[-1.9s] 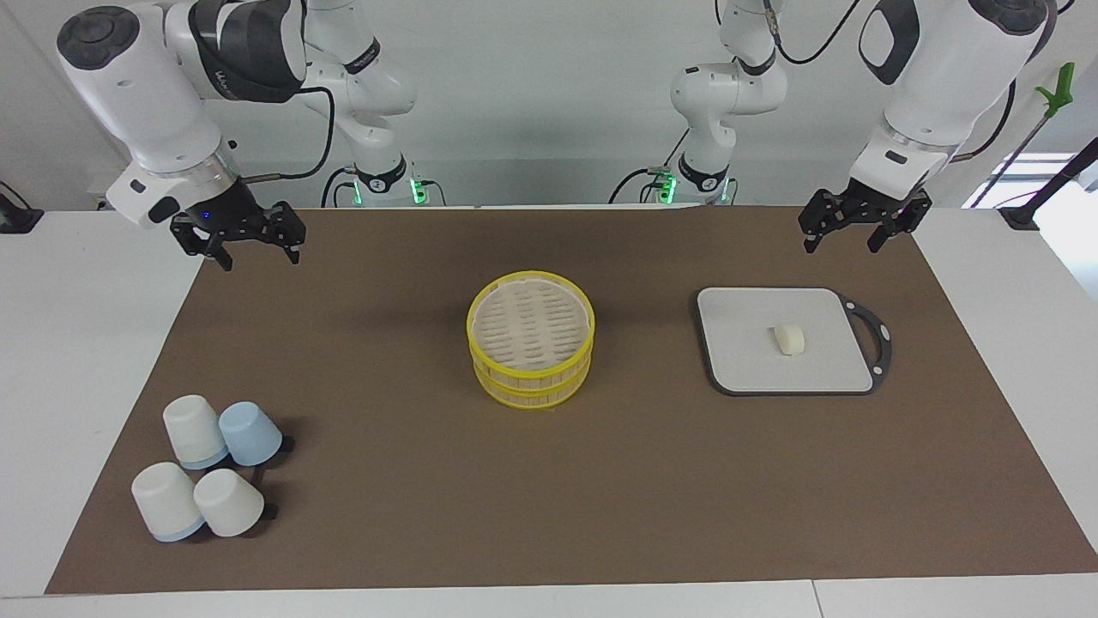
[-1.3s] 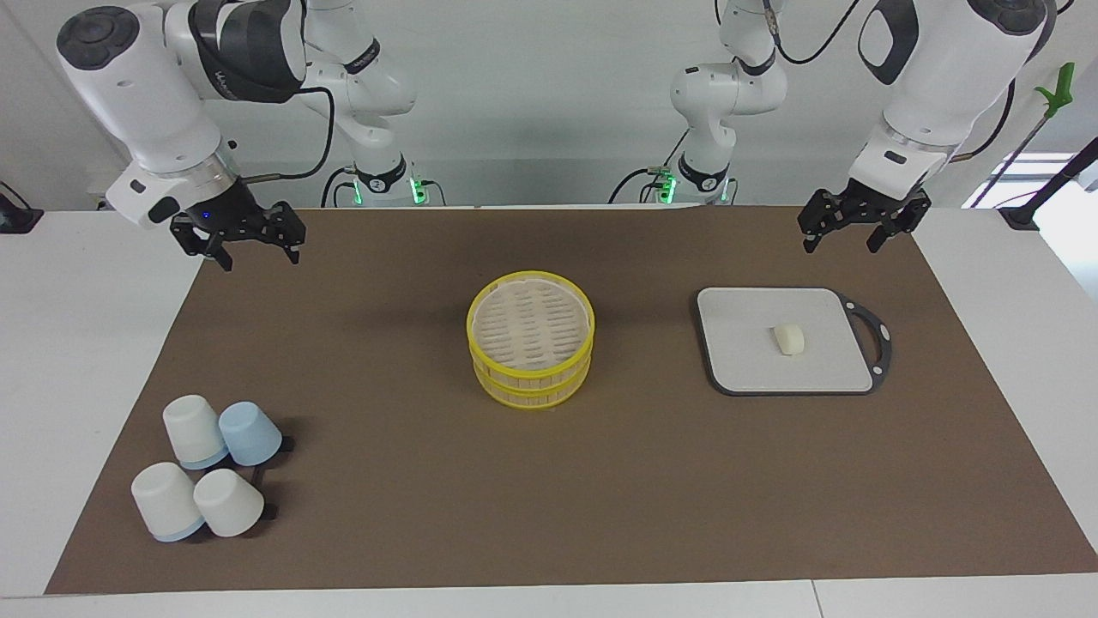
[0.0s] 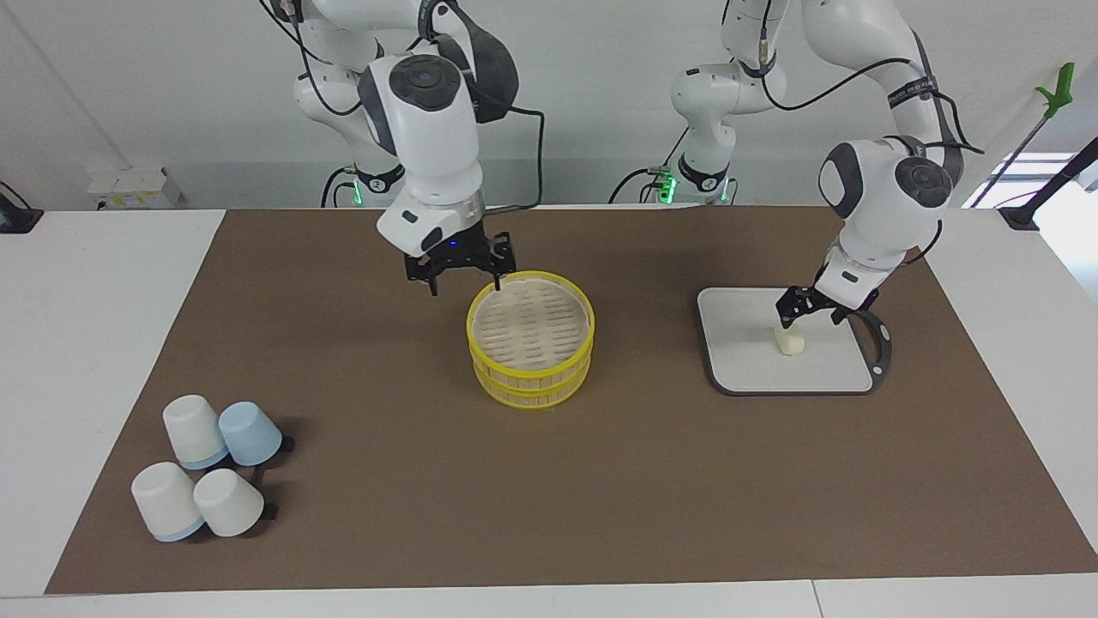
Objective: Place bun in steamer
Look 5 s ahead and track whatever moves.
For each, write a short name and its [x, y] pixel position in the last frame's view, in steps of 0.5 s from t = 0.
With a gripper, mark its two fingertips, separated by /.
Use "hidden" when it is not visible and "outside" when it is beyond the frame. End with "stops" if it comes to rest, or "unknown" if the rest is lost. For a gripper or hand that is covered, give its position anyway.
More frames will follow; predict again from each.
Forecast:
yellow-rimmed steamer lid: [530, 328] [530, 328] [530, 328] [530, 328] [529, 327] [522, 320] [464, 327] [408, 343] [377, 351] [331, 363] [314, 367]
small white bun: [789, 340] [789, 340] [789, 340] [789, 340] [789, 340] [791, 341] [799, 340] [765, 329] [679, 314] [597, 311] [551, 323]
robot's left gripper: [788, 326]/[834, 321] [780, 332]/[823, 327] [772, 337]/[815, 332] [772, 338]/[813, 333] [776, 339]/[803, 336] [779, 339]/[797, 337] [793, 337]/[811, 336] [765, 327]/[784, 323] [662, 315]/[681, 308] [583, 308]/[601, 301] [534, 330]/[552, 323]
robot's right gripper: [436, 292]/[494, 288] [516, 298]/[569, 300] [564, 303]/[615, 305] [570, 317]/[618, 319] [582, 323]/[598, 324] [588, 311]/[593, 312] [531, 321]/[537, 321] [469, 335]/[474, 334] [456, 339]/[462, 338] [403, 346]/[409, 346] [384, 348]/[390, 348]

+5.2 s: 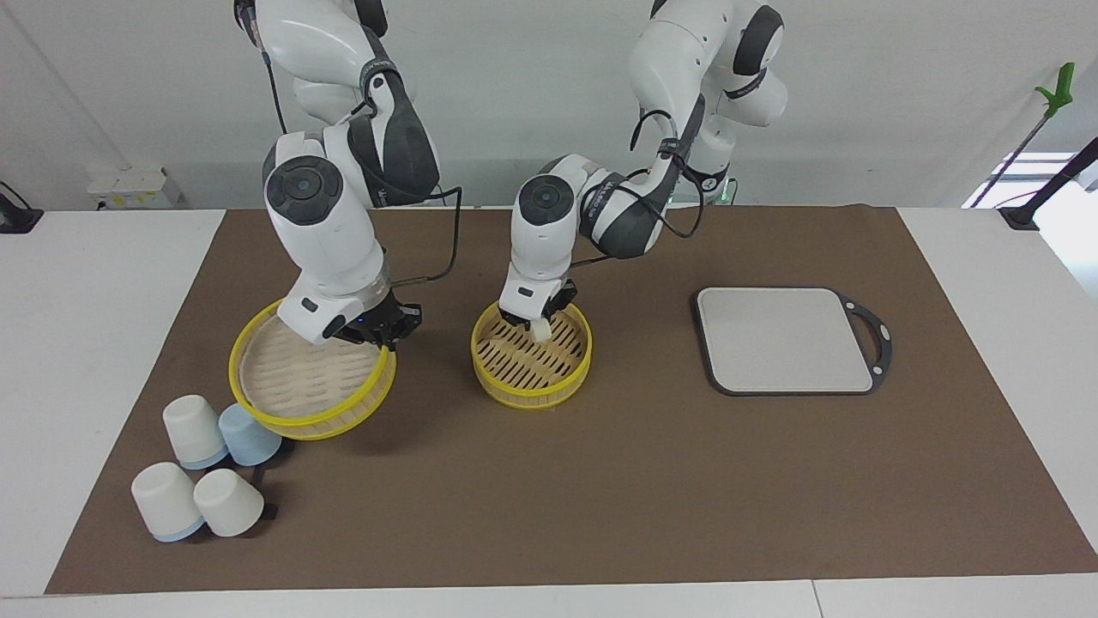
yellow-rimmed steamer lid: [312, 367] [314, 365] [314, 363] [314, 364] [341, 357] [393, 343] [461, 321] [506, 321] [524, 325] stops
robot's left gripper: [525, 329]/[543, 322] [518, 336]/[536, 330] [520, 337]/[540, 330] [511, 343]/[552, 326] [565, 339]/[606, 316] [696, 320]/[740, 301] [795, 268]/[846, 260] [799, 256]/[854, 252] [800, 242]/[854, 240] [799, 249]/[854, 248] [800, 250]/[855, 249]
robot's right gripper: [385, 348]/[390, 347] [385, 347]/[391, 347] [386, 345]/[391, 345] [386, 346]/[392, 345] [390, 346]/[396, 345] [459, 339]/[464, 339] [527, 311]/[532, 312] [574, 321]/[579, 321] [584, 329]/[589, 329] [587, 334]/[592, 334] [589, 337]/[594, 337]

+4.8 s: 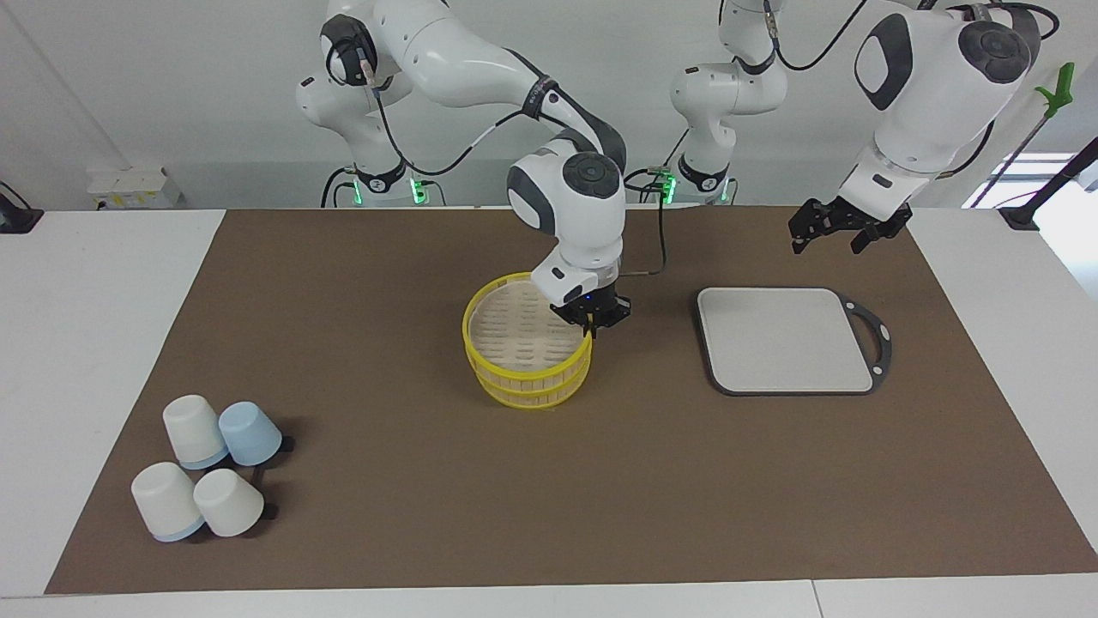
robot's right gripper: [587, 336]/[592, 336] [589, 337]/[594, 337] [591, 334]/[596, 334] [589, 334]/[594, 335] [561, 333]/[604, 336] [474, 332]/[531, 328] [343, 319]/[403, 307] [276, 289]/[337, 281] [251, 287]/[310, 282] [238, 281]/[299, 277] [235, 271]/[297, 267]

